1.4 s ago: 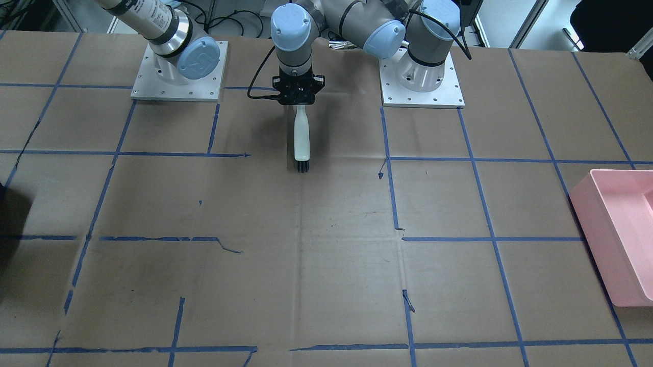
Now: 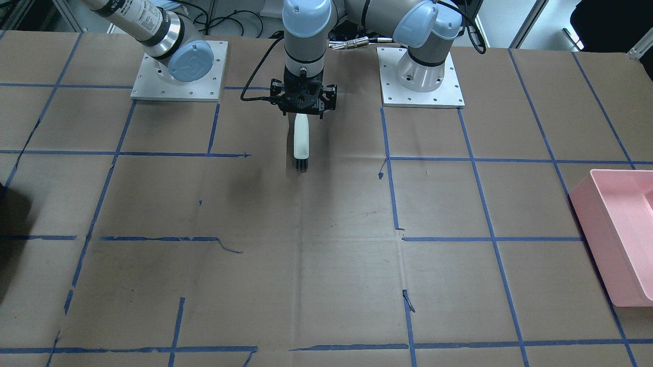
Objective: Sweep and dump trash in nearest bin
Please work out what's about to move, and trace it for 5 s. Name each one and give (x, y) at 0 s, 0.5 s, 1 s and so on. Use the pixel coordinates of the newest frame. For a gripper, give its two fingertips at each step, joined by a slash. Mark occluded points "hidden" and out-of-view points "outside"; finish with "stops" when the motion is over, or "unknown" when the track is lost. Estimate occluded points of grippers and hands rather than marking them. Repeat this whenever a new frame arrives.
robot's left gripper: (319, 115)/(287, 113) (370, 125)/(330, 117) (434, 120)/(389, 116) (442, 123)/(397, 120) (440, 124)/(394, 119) (439, 125)/(393, 121) (441, 125)/(395, 121) (444, 122)/(397, 119) (446, 124)/(399, 122) (448, 123)/(401, 121) (453, 124)/(406, 121)

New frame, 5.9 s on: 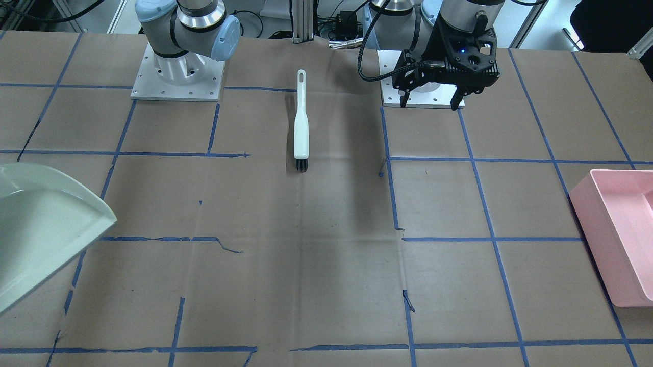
pale green dustpan: (20, 224) (110, 243) (200, 262) (260, 279) (279, 289) (291, 298) (297, 303) stops
robot's right gripper: outside (86, 174)/(65, 182) (186, 189)/(168, 194) (260, 210)/(243, 213) (296, 229)/(280, 231) (297, 241)/(283, 242) (298, 247)/(284, 248) (302, 249)/(288, 250) (302, 250)/(287, 251) (303, 245)/(260, 247) (244, 224)/(195, 227)

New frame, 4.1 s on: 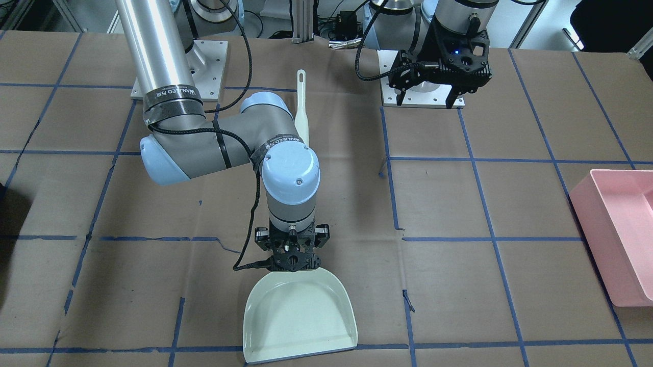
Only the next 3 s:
robot's right gripper: (303, 250)/(283, 251) (295, 243)/(251, 244) (230, 218)/(180, 223) (172, 182)/(117, 188) (163, 151)/(105, 155) (166, 146)/(109, 149) (166, 145)/(109, 149)

